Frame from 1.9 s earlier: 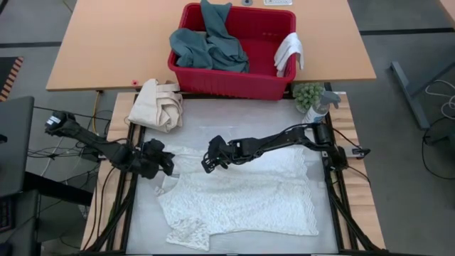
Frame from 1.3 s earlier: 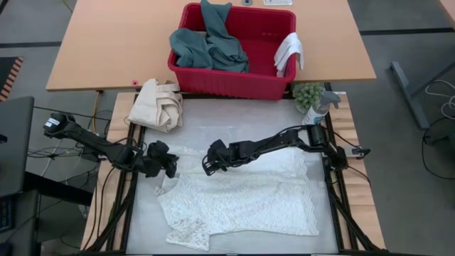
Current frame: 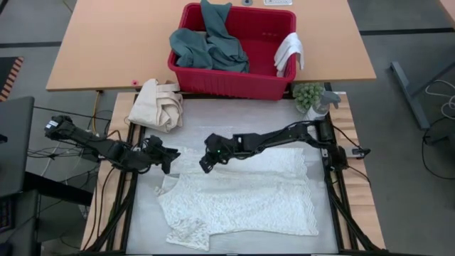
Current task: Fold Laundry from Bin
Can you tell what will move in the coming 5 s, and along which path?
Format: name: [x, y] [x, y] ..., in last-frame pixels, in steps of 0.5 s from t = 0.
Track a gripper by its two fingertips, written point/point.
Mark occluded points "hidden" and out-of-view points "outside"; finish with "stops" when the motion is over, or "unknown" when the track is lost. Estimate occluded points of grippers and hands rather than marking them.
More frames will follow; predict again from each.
robot's left gripper: [179, 151]/[181, 154] [180, 155]/[180, 155] [178, 157]/[178, 157] [178, 156]/[178, 156] [176, 149]/[176, 149] [173, 152]/[173, 152] [172, 156]/[172, 156] [173, 151]/[173, 151] [174, 174]/[174, 174] [156, 234]/[151, 239] [179, 254]/outside
robot's right gripper: [202, 157]/[203, 156] [201, 159]/[201, 159] [203, 161]/[204, 160] [205, 155]/[206, 154] [212, 150]/[212, 150] [223, 150]/[223, 150] [228, 148]/[229, 148] [225, 139]/[226, 138] [262, 171]/[262, 169] [294, 234]/[293, 222] [310, 247]/[308, 234]

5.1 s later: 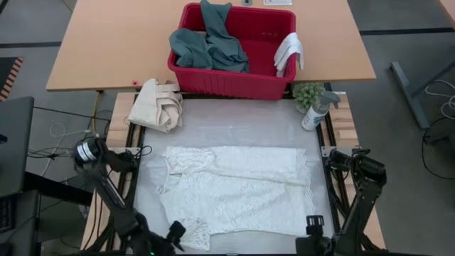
white lace shirt: [237, 191] [237, 191] [237, 191] [237, 192] [238, 193] [238, 193] [238, 193] [236, 190] [235, 186] [235, 182] [236, 180]
robot's left gripper: [185, 251]/outside [190, 241]/[186, 250] [197, 233]/[196, 243] [195, 237]/[194, 243] [194, 243]/[194, 243] [193, 244]/[193, 244] [201, 229]/[201, 229] [200, 210]/[200, 210] [201, 193]/[201, 193] [200, 181]/[200, 181] [198, 178]/[198, 178]
robot's right gripper: [309, 246]/[308, 232] [295, 240]/[296, 227] [301, 237]/[302, 226] [299, 240]/[301, 229] [301, 237]/[301, 237] [300, 233]/[300, 233] [301, 223]/[301, 223] [298, 205]/[298, 205] [294, 199]/[294, 199] [288, 191]/[288, 191] [300, 186]/[300, 186]

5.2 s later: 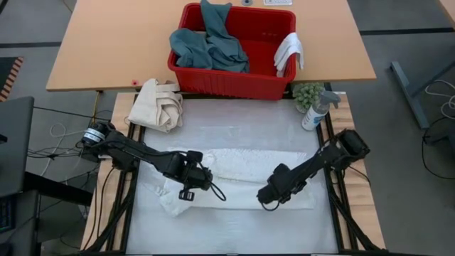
robot's left gripper: [198, 177]/[198, 177] [201, 170]/[201, 170] [201, 163]/[201, 163] [198, 165]/[198, 165] [204, 162]/[204, 164] [202, 155]/[202, 161] [193, 170]/[193, 175] [178, 211]/[179, 216] [174, 206]/[178, 215] [172, 198]/[176, 205] [174, 201]/[177, 207]
robot's right gripper: [302, 182]/[302, 182] [303, 177]/[303, 177] [302, 171]/[302, 171] [296, 168]/[296, 168] [295, 168]/[298, 165] [295, 165]/[299, 160] [279, 166]/[283, 160] [276, 176]/[280, 169] [274, 179]/[281, 169] stops

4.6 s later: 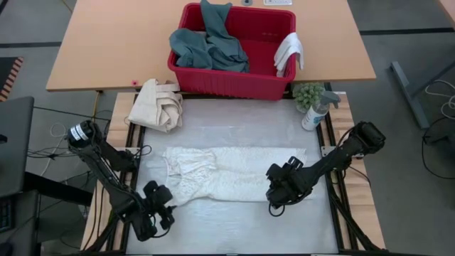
white lace shirt: [237, 175] [237, 175] [237, 175] [237, 175] [238, 175] [240, 176] [242, 177] [242, 177] [242, 177] [244, 179] [247, 181]
robot's left gripper: [174, 199]/[178, 206] [175, 203]/[177, 207] [177, 204]/[177, 204] [174, 203]/[174, 203] [168, 194]/[168, 194] [171, 191]/[171, 191] [169, 187]/[169, 187] [190, 203]/[190, 203] [192, 197]/[192, 197] [184, 199]/[184, 199] [183, 199]/[183, 199]
robot's right gripper: [274, 179]/[281, 169] [273, 179]/[280, 170] [272, 180]/[275, 176] [276, 182]/[276, 182] [285, 187]/[285, 187] [296, 191]/[297, 191] [301, 193]/[301, 193] [301, 193]/[301, 193] [301, 193]/[301, 193] [305, 196]/[305, 196] [301, 200]/[301, 199]

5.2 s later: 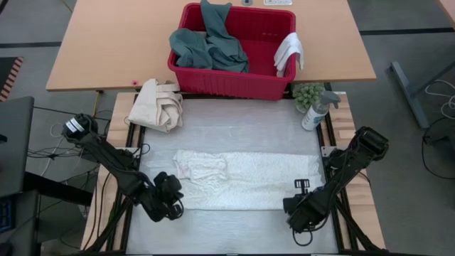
robot's left gripper: [184, 196]/[184, 196] [186, 194]/[186, 194] [178, 199]/[178, 199] [179, 194]/[179, 195] [178, 191]/[179, 192] [179, 191]/[179, 191] [180, 190]/[180, 191] [183, 190]/[183, 191] [186, 193]/[186, 194] [191, 188]/[192, 189] [194, 183]/[194, 183]
robot's right gripper: [300, 203]/[300, 201] [247, 186]/[247, 184] [207, 178]/[206, 167] [199, 180]/[196, 170] [200, 183]/[197, 174] [199, 177]/[197, 170] [199, 173]/[198, 171] [199, 166]/[199, 166] [203, 165]/[203, 164] stops

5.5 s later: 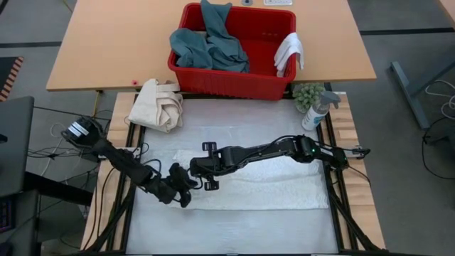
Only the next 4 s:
robot's left gripper: [198, 184]/[198, 184] [199, 186]/[199, 186] [199, 187]/[199, 187] [197, 185]/[197, 185] [195, 185]/[195, 186] [191, 182]/[192, 182] [189, 184]/[189, 185] [190, 180]/[190, 180] [194, 180]/[194, 180]
robot's right gripper: [203, 166]/[203, 166] [204, 179]/[204, 179] [200, 193]/[200, 193] [195, 195]/[195, 195] [196, 197]/[196, 197] [194, 200]/[194, 200] [195, 200]/[195, 200] [195, 201]/[195, 198] [213, 201]/[210, 190]

